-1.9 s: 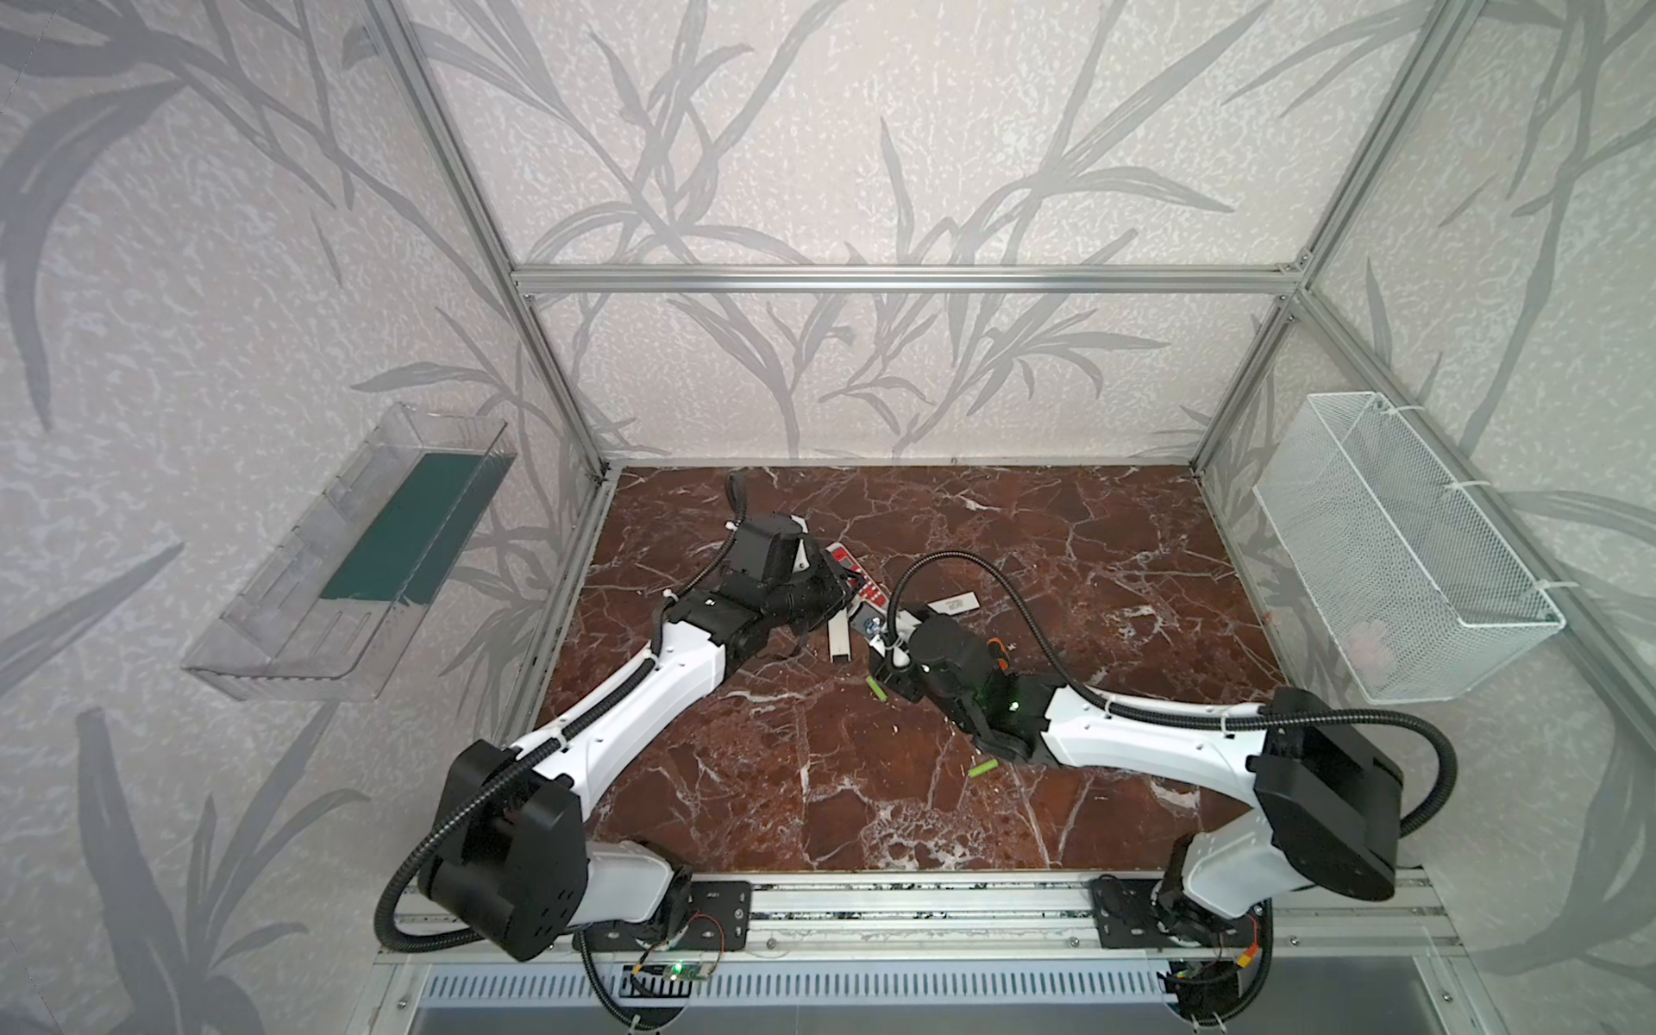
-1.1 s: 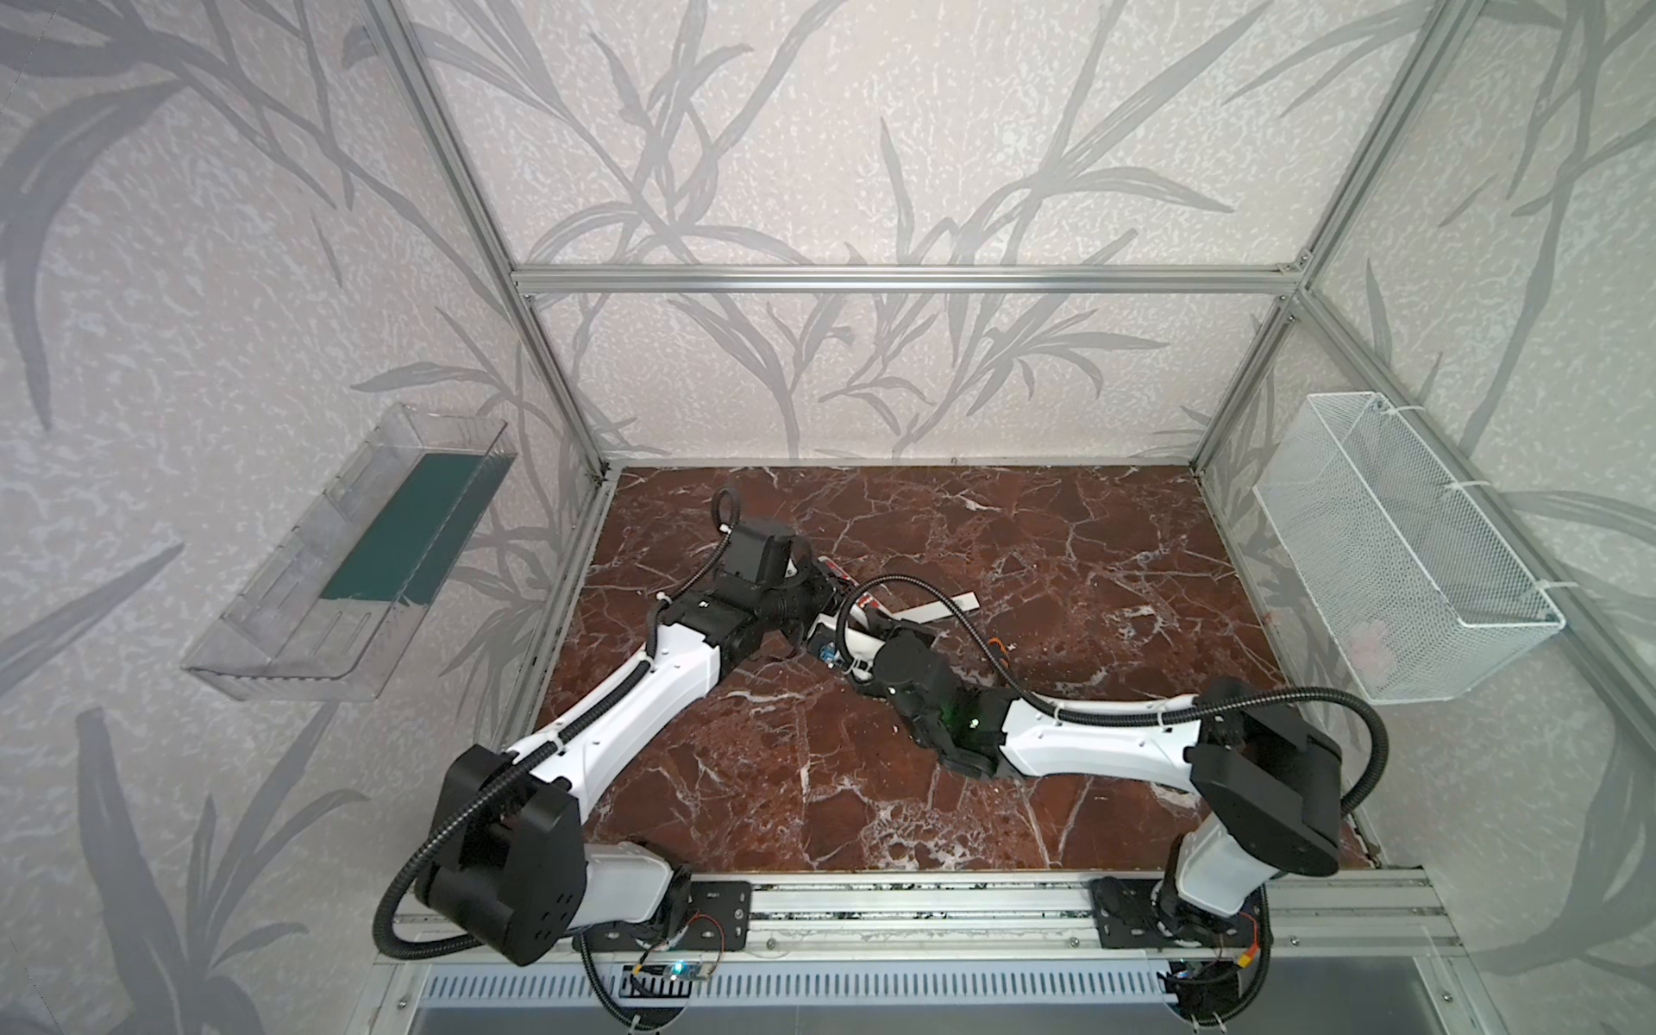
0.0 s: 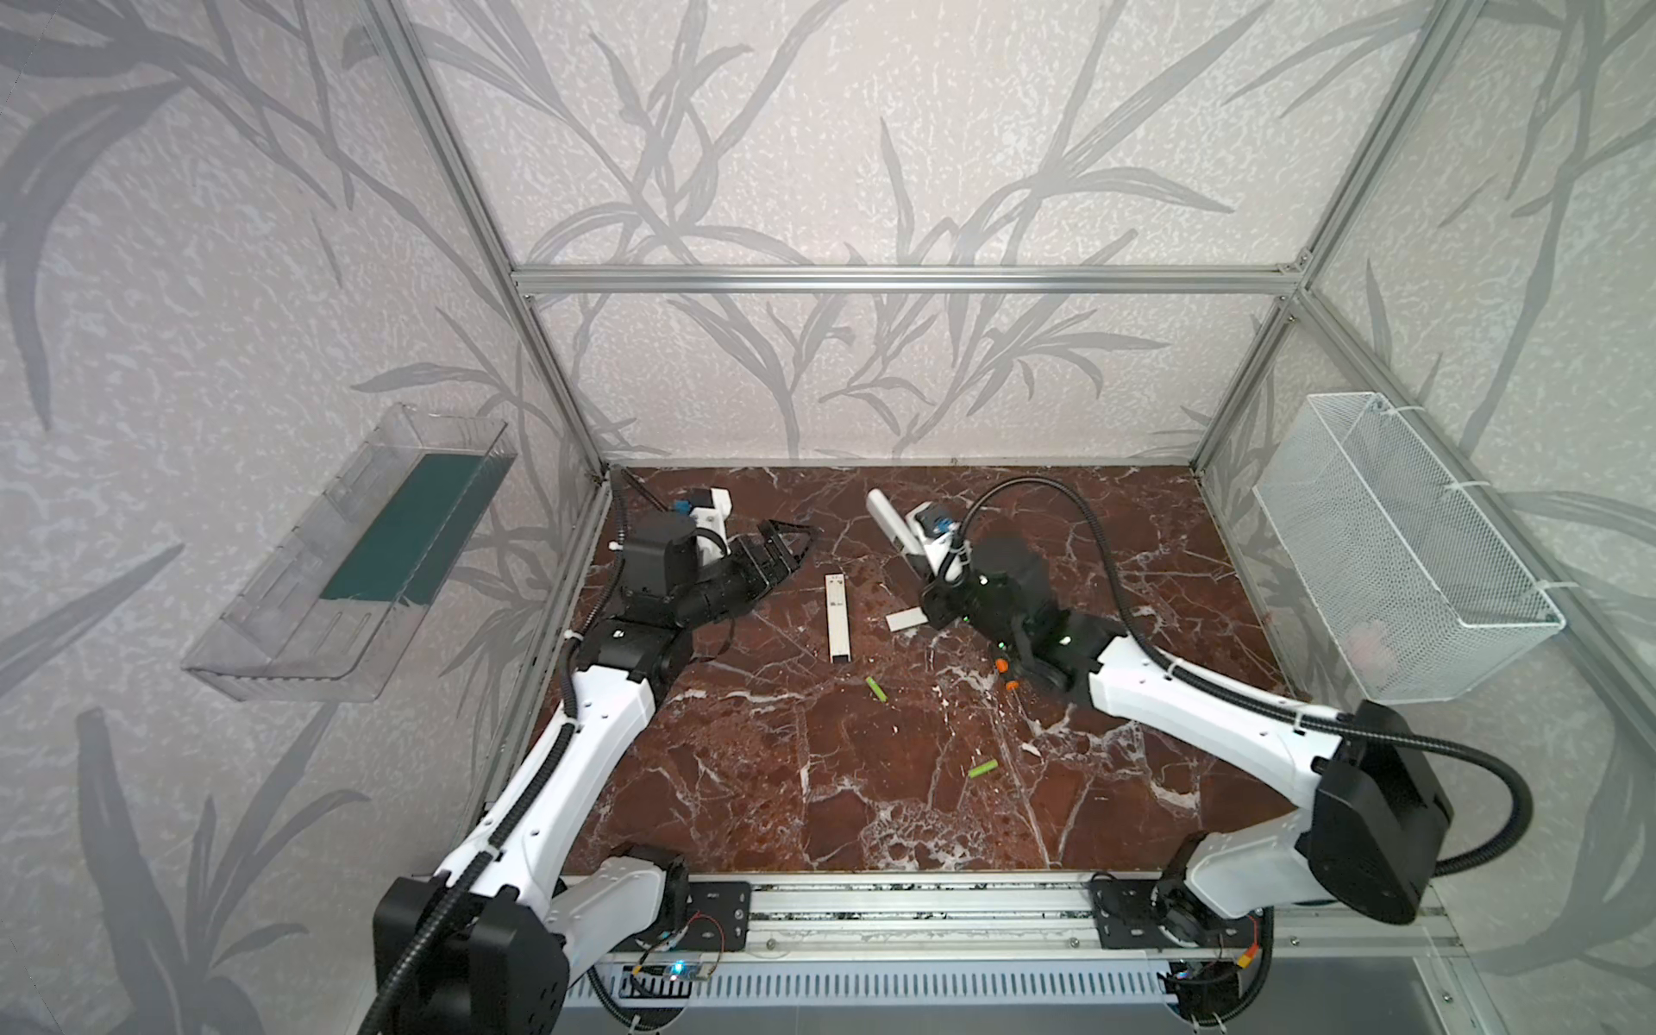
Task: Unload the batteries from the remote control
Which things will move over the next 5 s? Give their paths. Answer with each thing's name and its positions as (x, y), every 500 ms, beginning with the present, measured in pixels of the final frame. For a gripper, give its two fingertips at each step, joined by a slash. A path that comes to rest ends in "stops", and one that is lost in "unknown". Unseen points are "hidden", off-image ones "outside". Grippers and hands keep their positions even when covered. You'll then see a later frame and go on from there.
white remote control with red face: (895, 525) (882, 523) (872, 536) (866, 538) (865, 534) (862, 531) (852, 535) (842, 539) stops
small white battery cover: hidden (911, 556) (904, 569) (900, 571) (899, 566) (896, 562) (886, 565) (875, 568) stops
robot's left gripper: (787, 562)/(820, 535) (824, 548)/(846, 562) (856, 560)/(869, 581) (871, 557)/(874, 566) (881, 553)/(883, 559) (876, 546)/(877, 548) (857, 540)/(859, 542) (847, 545)/(851, 546) stops
robot's right gripper: (906, 558)/(915, 552) (903, 542)/(909, 538) (896, 555)/(898, 552) (894, 556)/(896, 553) (893, 554)/(895, 551) (893, 545)/(901, 548) (895, 546)/(905, 557) (888, 565)/(903, 575) (868, 575)/(883, 584) stops

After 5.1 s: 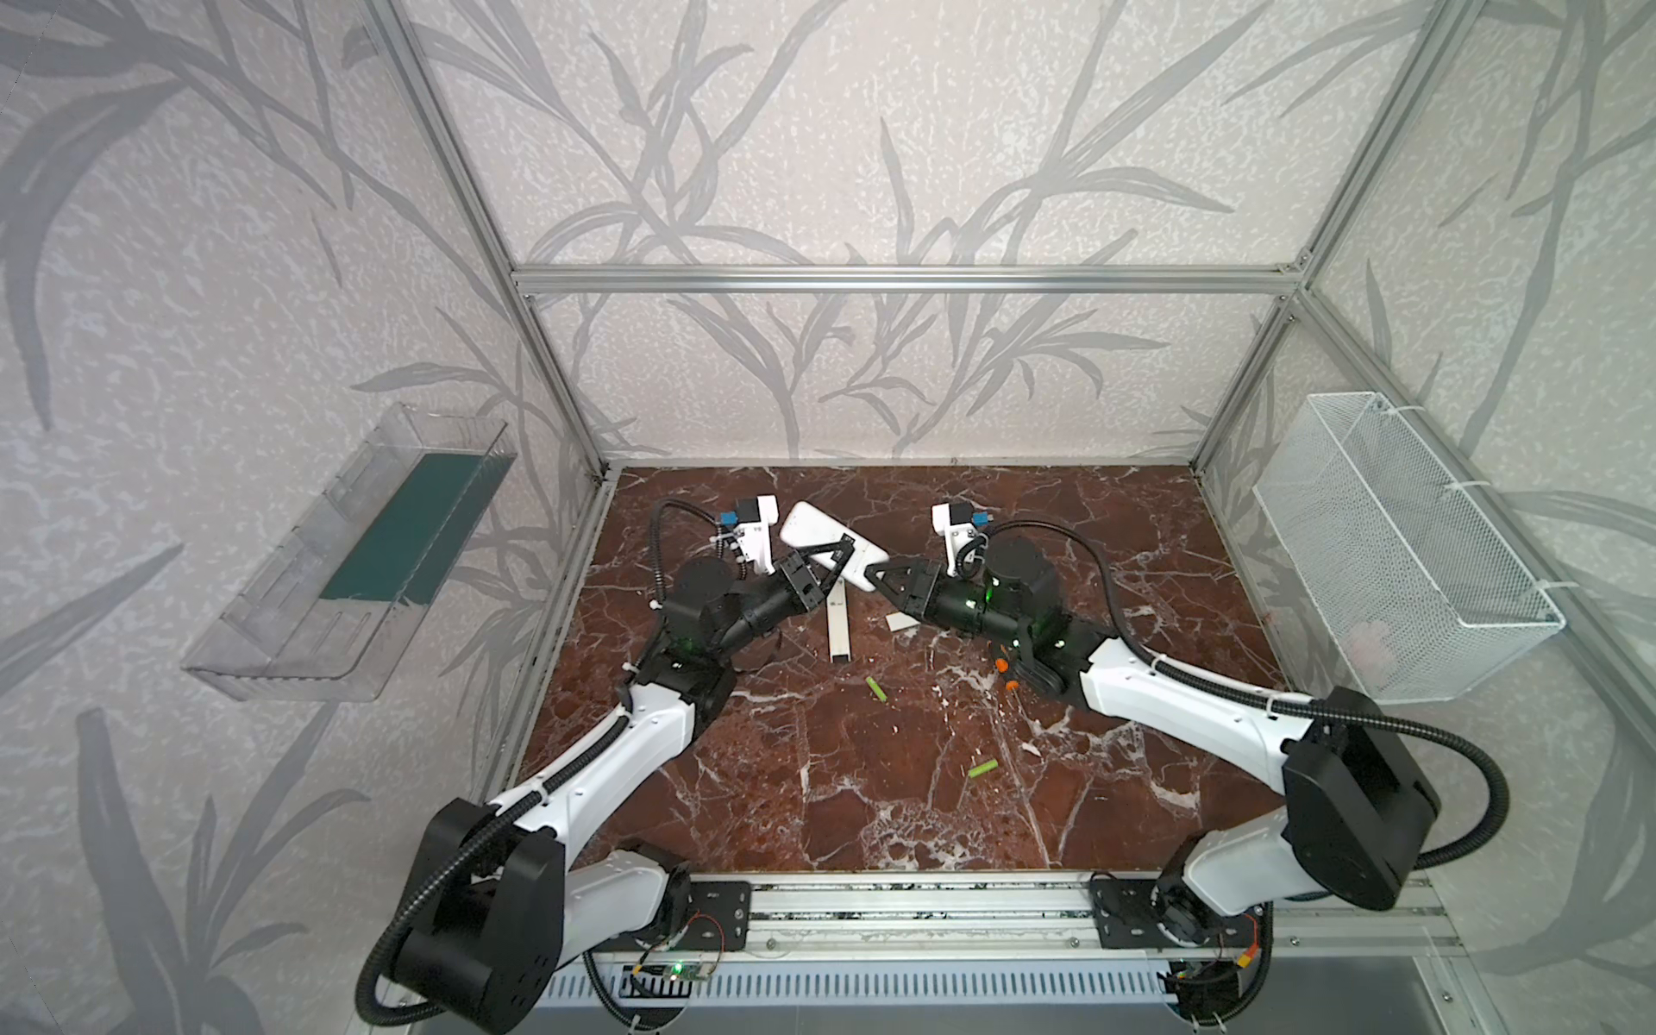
white remote control with red face: (836, 546) (841, 551) (835, 549) (832, 554) (836, 582) (885, 645) (887, 651) (842, 689) (838, 712) (856, 710) (854, 714)
small white battery cover: (872, 572) (874, 577) (872, 572) (877, 571) (936, 556) (998, 592) (994, 608) stops
green battery: hidden hidden hidden hidden (870, 610) (909, 674) (913, 684) (870, 723) (865, 741) stops
robot's left gripper: (851, 554)/(854, 554) (855, 558)/(858, 557) (850, 557)/(853, 556) (849, 559)/(852, 559) (843, 585)/(847, 584) (905, 659)/(910, 658) (909, 657)/(915, 657) (856, 686)/(861, 685) (850, 727)/(855, 723) (858, 719)/(869, 706) (837, 727)/(859, 706)
robot's right gripper: (866, 571)/(875, 576) (865, 569)/(881, 578) (871, 563)/(875, 566) (870, 561)/(872, 562) (937, 543)/(939, 544) (994, 588)/(996, 591) (992, 599)/(997, 608) (1005, 603)/(1020, 616) (998, 610)/(1020, 617) (981, 645)/(1008, 646) (978, 670)/(1008, 668)

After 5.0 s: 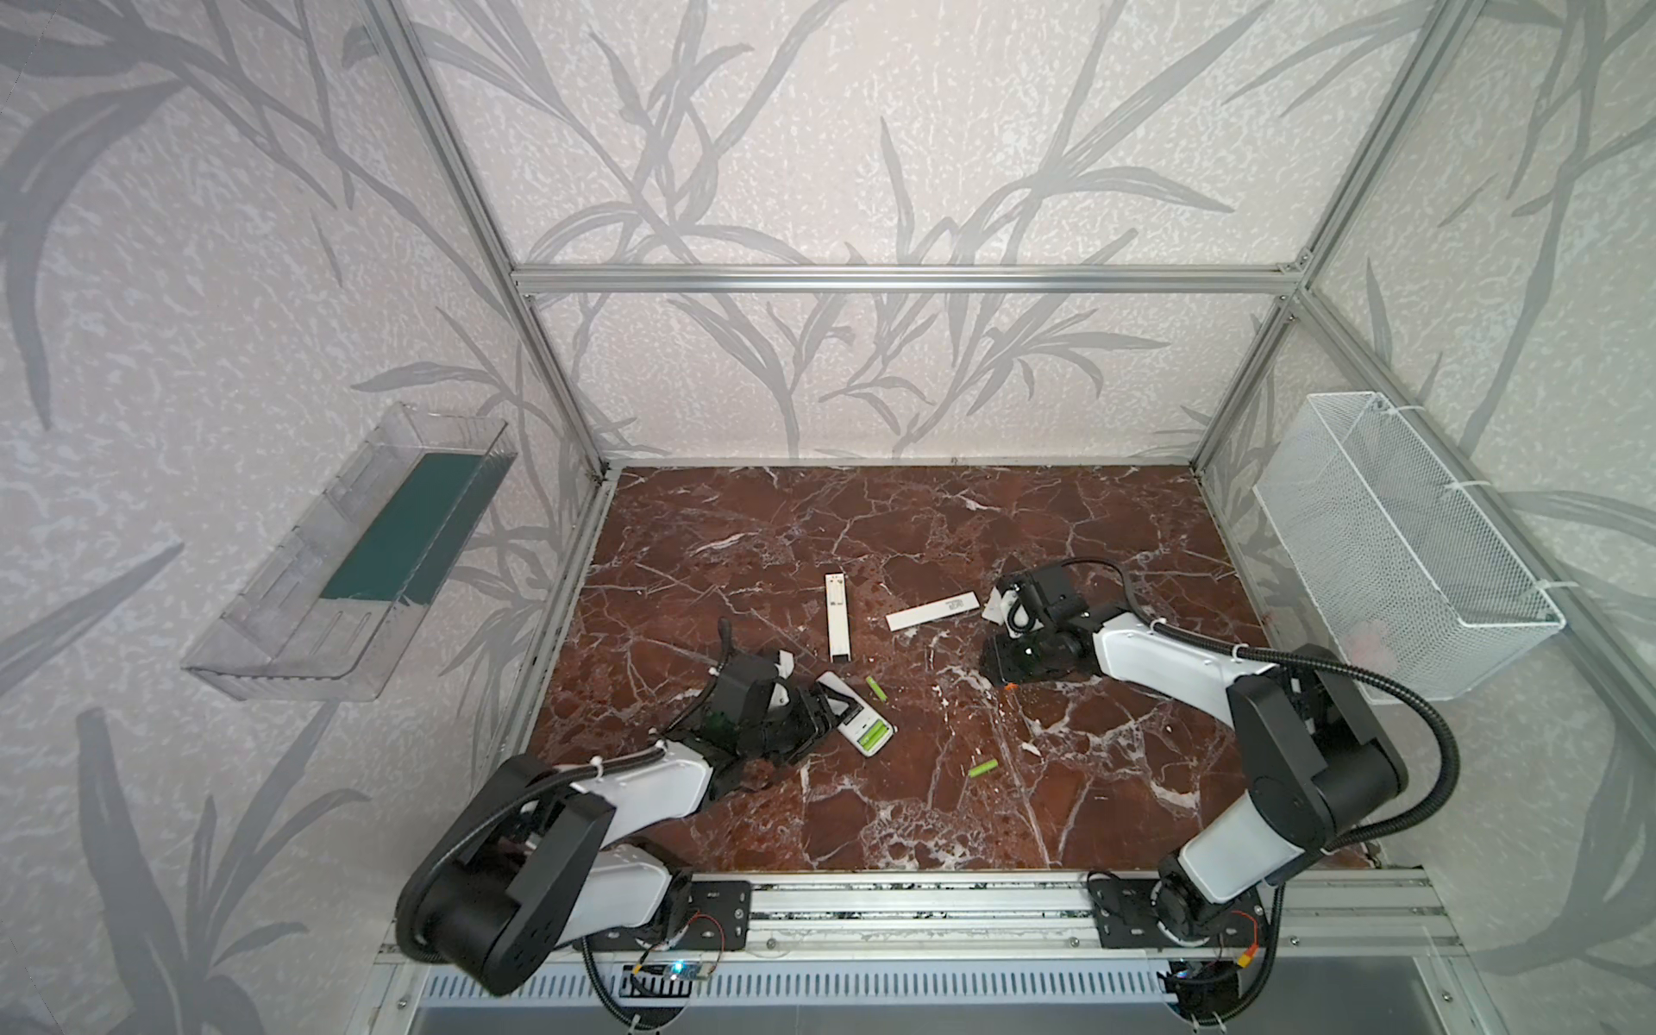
orange and black screwdriver: (1009, 683) (1006, 681) (1002, 679) (994, 659) (966, 594) (939, 577) (936, 578) (933, 580) (930, 588) (924, 619) (907, 653)
robot's left gripper: (833, 727)/(856, 706) (789, 730)/(822, 712) (787, 721)/(821, 705) (793, 713)/(826, 702) (873, 659)/(901, 673) (916, 620)/(943, 636) (944, 625)/(944, 625) (933, 634)/(933, 634) (930, 641)/(930, 641) (894, 628)/(917, 644) (816, 740)/(835, 733)
robot's right gripper: (978, 670)/(1008, 667) (982, 674)/(1013, 667) (982, 676)/(1008, 670) (983, 658)/(995, 655) (951, 590)/(961, 588) (927, 579)/(936, 577) (926, 577)/(937, 574) (922, 567)/(945, 562) (911, 576)/(926, 575) (910, 597)/(922, 593) (883, 651)/(897, 642)

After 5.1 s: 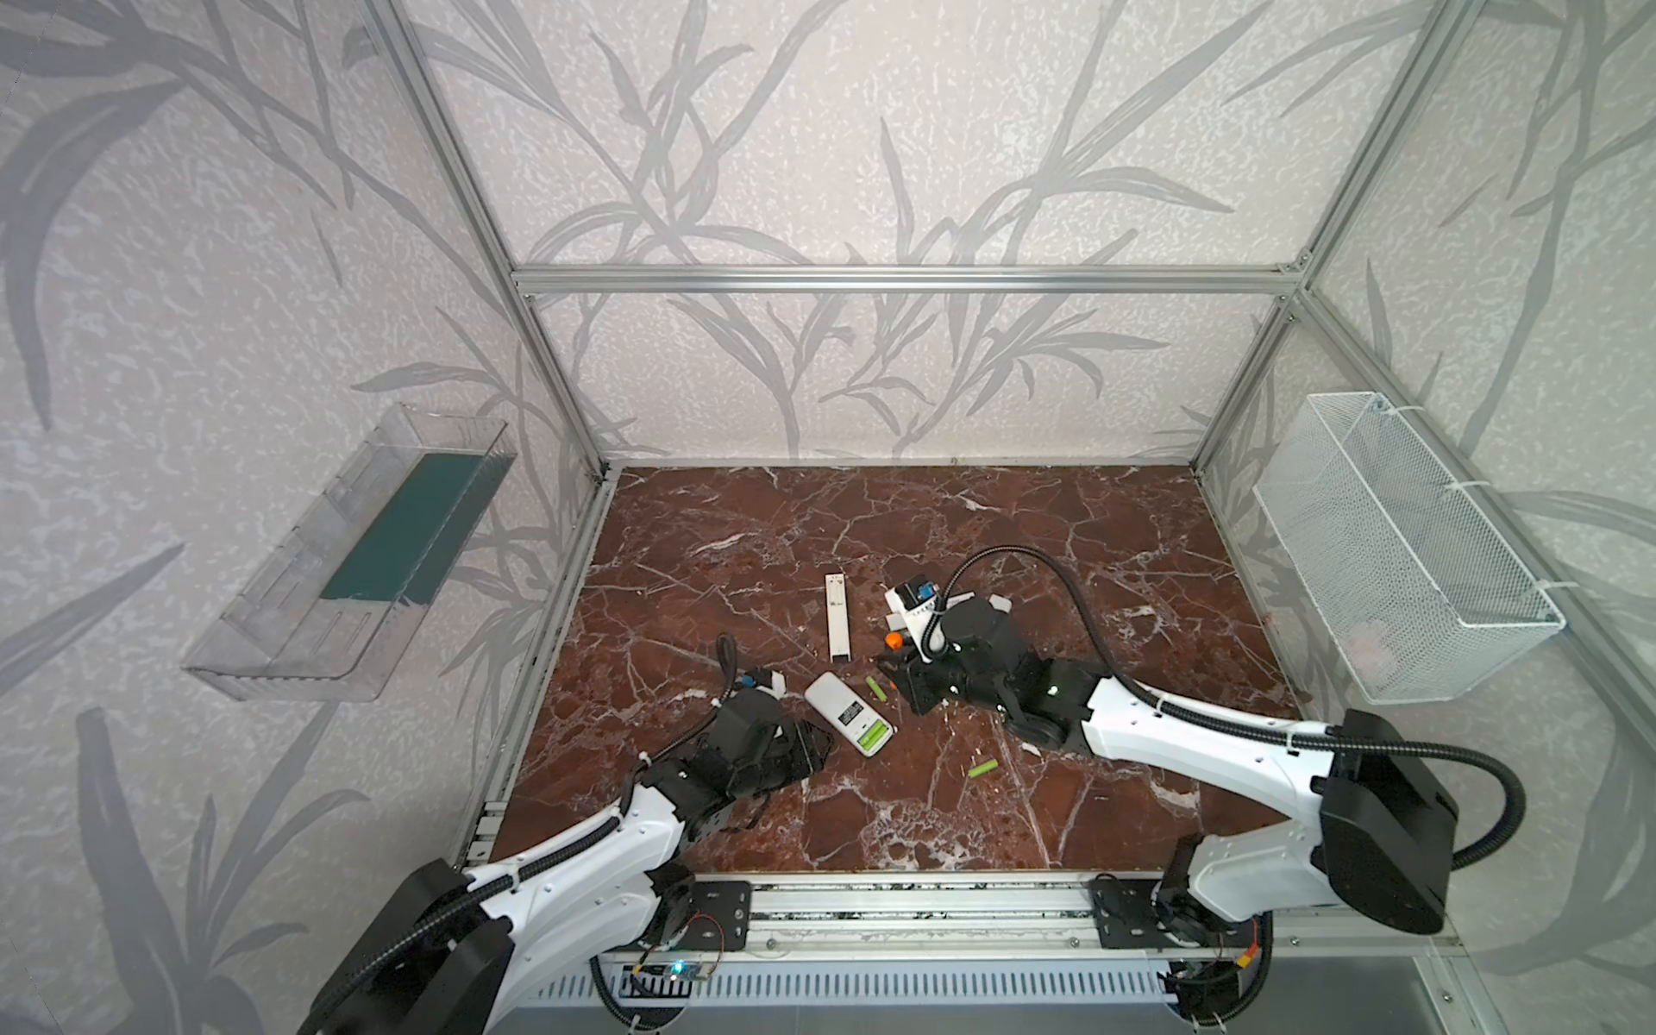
white remote control with red face: (849, 714) (858, 707) (864, 703) (867, 701) (867, 699) (867, 699) (867, 699) (871, 697) (878, 691) stops
orange and black screwdriver: (895, 662) (892, 664) (893, 660) (897, 656) (901, 660) (902, 662) (899, 660) (895, 663) (896, 666) (911, 660) (937, 649)
green battery: (875, 688) (876, 686) (880, 684) (882, 683) (882, 683) (882, 683) (882, 683) (882, 681) hidden hidden (921, 647)
green battery: (875, 737) (882, 730) (888, 726) (890, 724) (890, 724) (890, 724) (890, 724) (891, 724) (896, 721) stops
robot's left gripper: (820, 747)/(838, 739) (847, 723)/(860, 718) (873, 698)/(883, 693) (863, 690)/(876, 684) (859, 716)/(876, 706) (861, 728)/(876, 718) (863, 726)/(878, 716) (868, 723)/(880, 714) (875, 717)/(880, 712) stops
robot's right gripper: (877, 658)/(890, 648) (871, 655)/(885, 646) (873, 657)/(887, 649) (874, 639)/(888, 631) (873, 638)/(887, 630) (887, 645)/(902, 638) (879, 648)/(894, 640) (876, 648)/(890, 641) (874, 650)/(889, 643) (897, 639)/(912, 637) (921, 630)/(935, 632)

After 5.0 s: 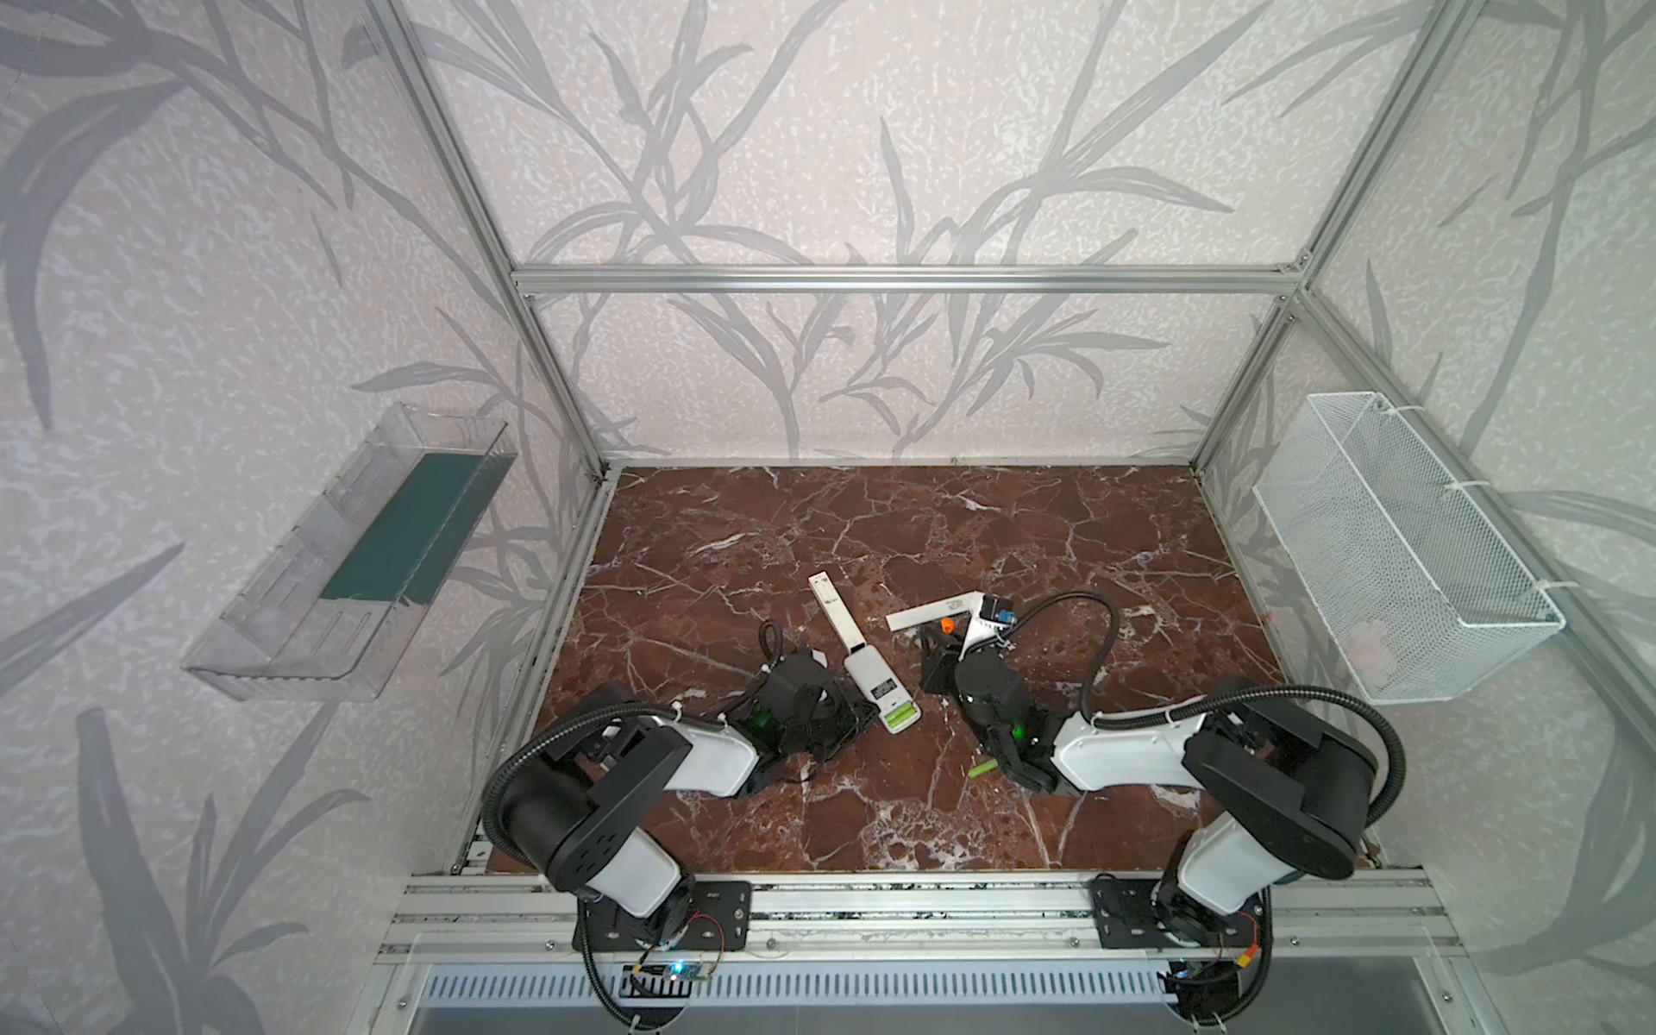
robot's left gripper: (880, 715)/(881, 714) (881, 714)/(882, 713) (881, 714)/(882, 713) (881, 719)/(881, 718) (878, 720)/(879, 719) (863, 730)/(864, 729) (871, 708)/(875, 706) (879, 719)/(883, 717) (884, 717)/(888, 715) (879, 704)/(883, 702) (900, 636)/(906, 634)
robot's right gripper: (921, 630)/(935, 632) (928, 626)/(941, 631) (929, 625)/(941, 629) (914, 628)/(925, 632) (918, 622)/(931, 624) (902, 620)/(917, 617) (886, 629)/(900, 622) (896, 651)/(909, 644) (901, 645)/(915, 640) (899, 610)/(912, 606) (905, 616)/(920, 612)

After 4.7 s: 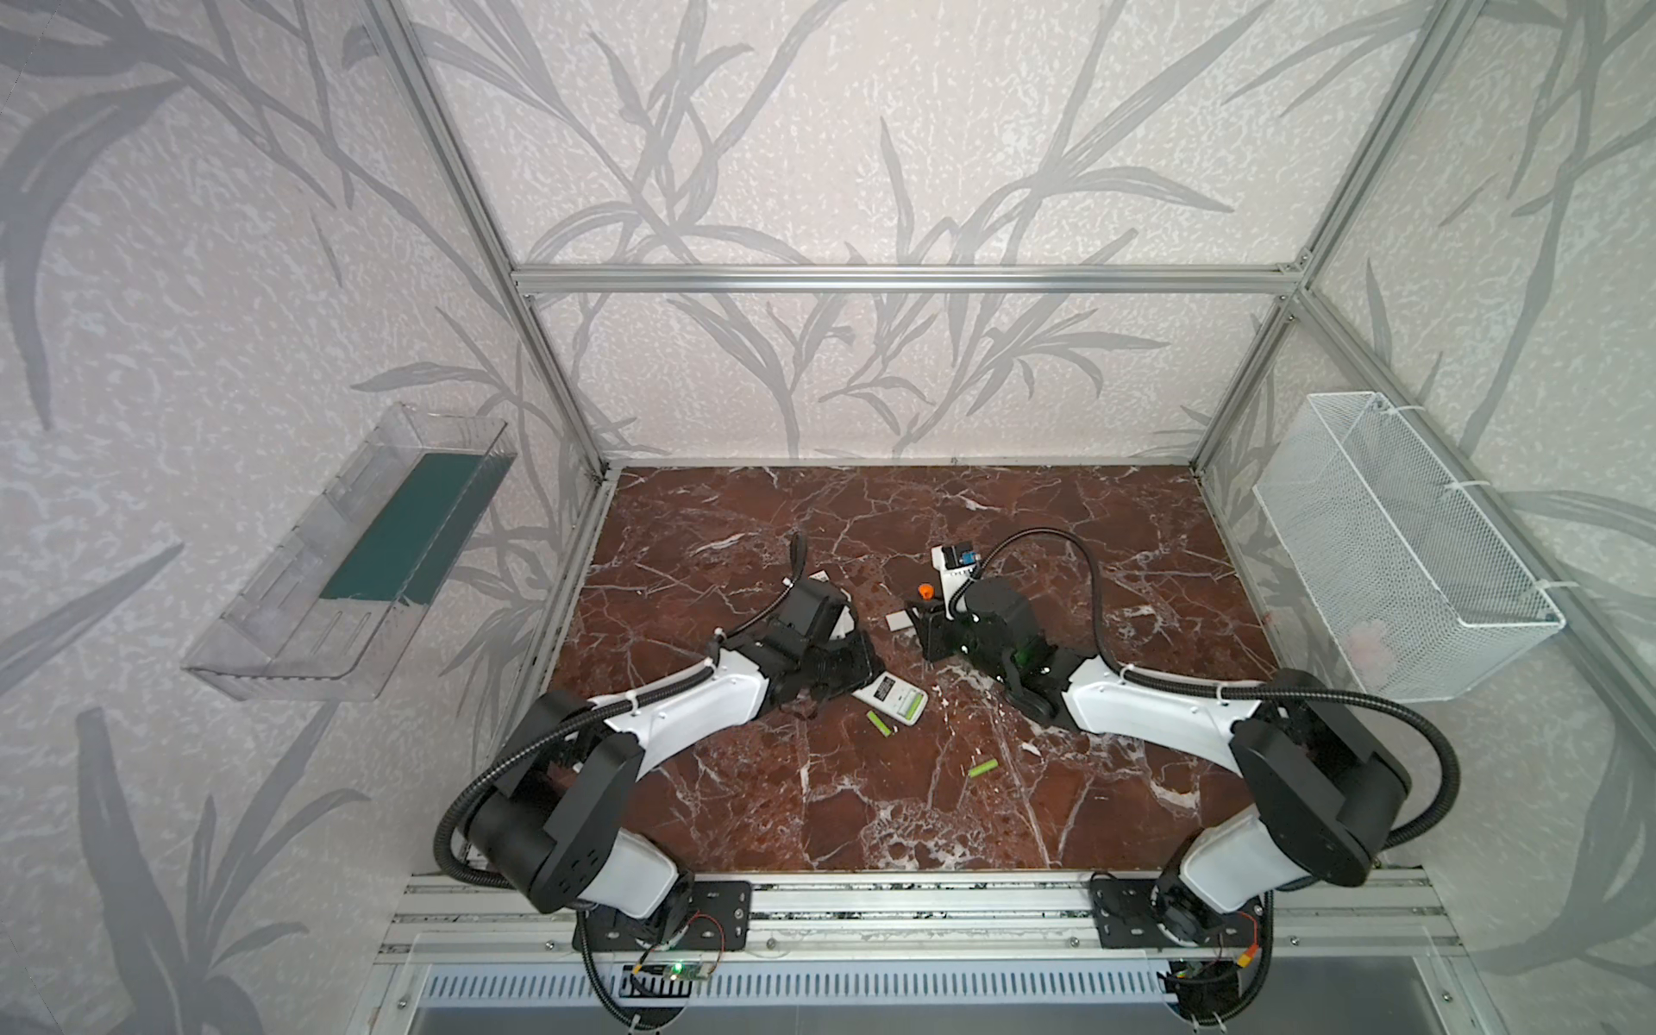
robot's left gripper: (886, 668)/(890, 666) (898, 650)/(905, 648) (892, 663)/(898, 662) (890, 666)/(896, 665) (867, 641)/(883, 636) (852, 664)/(867, 659) (884, 646)/(904, 667) (897, 634)/(913, 651) (908, 646)/(908, 646) (909, 653)/(909, 653) (897, 643)/(907, 658)
robot's right gripper: (905, 605)/(920, 601) (909, 626)/(924, 623) (916, 624)/(931, 621) (917, 622)/(933, 618) (906, 616)/(923, 612) (905, 612)/(922, 609) (904, 564)/(921, 564) (898, 584)/(913, 584) (900, 576)/(927, 579) (898, 592)/(924, 593) (910, 601)/(923, 601)

